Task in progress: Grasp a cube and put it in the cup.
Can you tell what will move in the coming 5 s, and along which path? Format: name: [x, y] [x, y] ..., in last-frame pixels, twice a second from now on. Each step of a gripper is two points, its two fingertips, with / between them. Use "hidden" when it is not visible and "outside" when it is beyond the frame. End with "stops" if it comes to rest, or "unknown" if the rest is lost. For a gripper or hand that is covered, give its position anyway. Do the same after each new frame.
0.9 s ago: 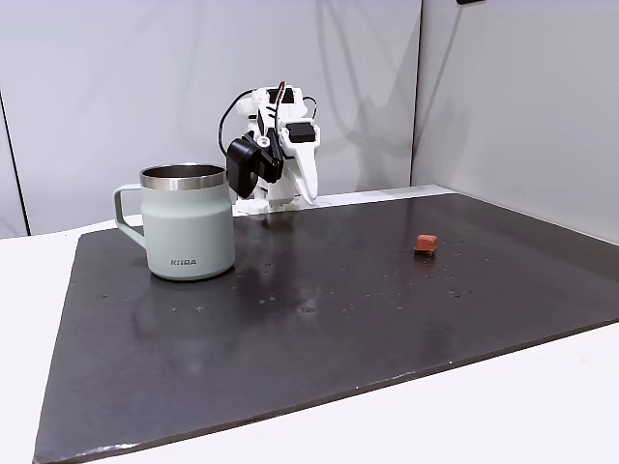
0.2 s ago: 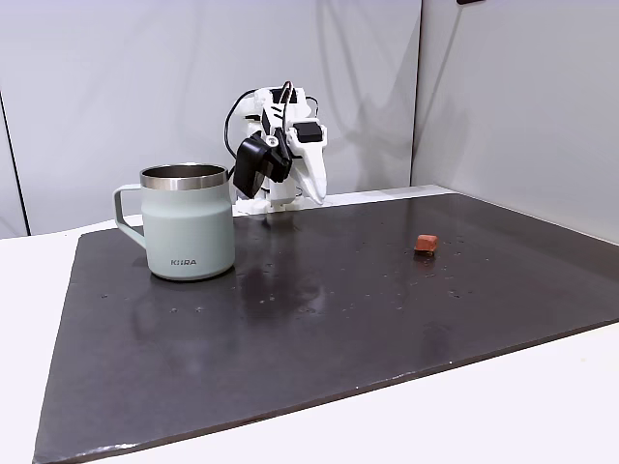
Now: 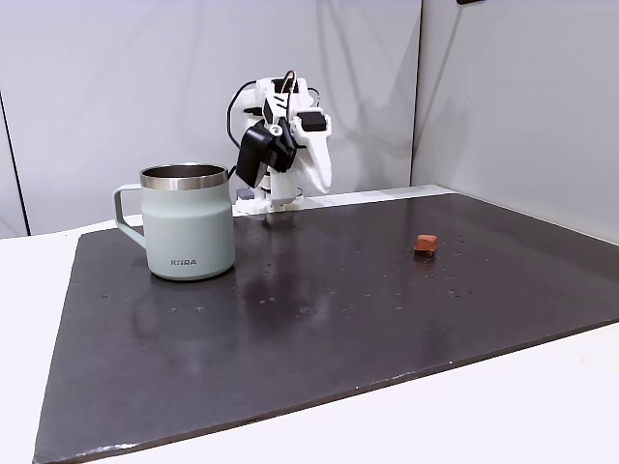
small red-orange cube: [427, 244] [427, 244] [427, 244] [427, 244] [427, 244] [427, 244] [427, 244] [419, 241] [422, 215] [421, 175] [388, 133]
gripper: [325, 197]/[325, 197] [372, 160]/[372, 160] [411, 181]/[411, 181] [429, 197]/[429, 197] [420, 206]/[439, 207] [415, 219]/[454, 226] [415, 243]/[453, 253] [415, 248]/[432, 253] [412, 246]/[420, 249] [418, 177]/[427, 176] [397, 145]/[404, 142]

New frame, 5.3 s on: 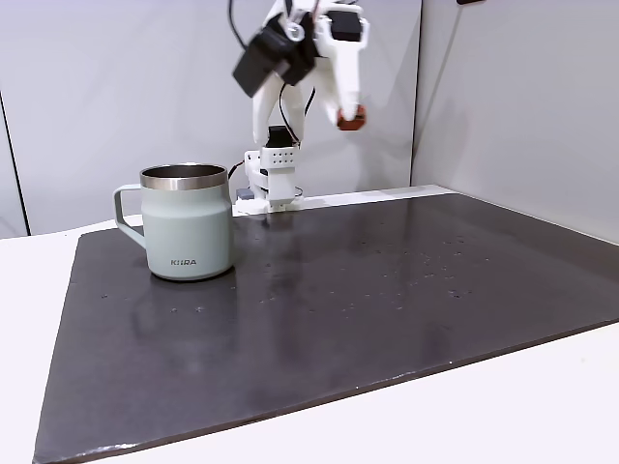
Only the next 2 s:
small red-orange cube: [351, 118] [248, 97] [207, 118] [192, 140] hidden
gripper: [343, 132]/[347, 129] [239, 110]/[239, 107] [193, 132]/[191, 130] [184, 154]/[182, 154] [184, 160]/[177, 160]

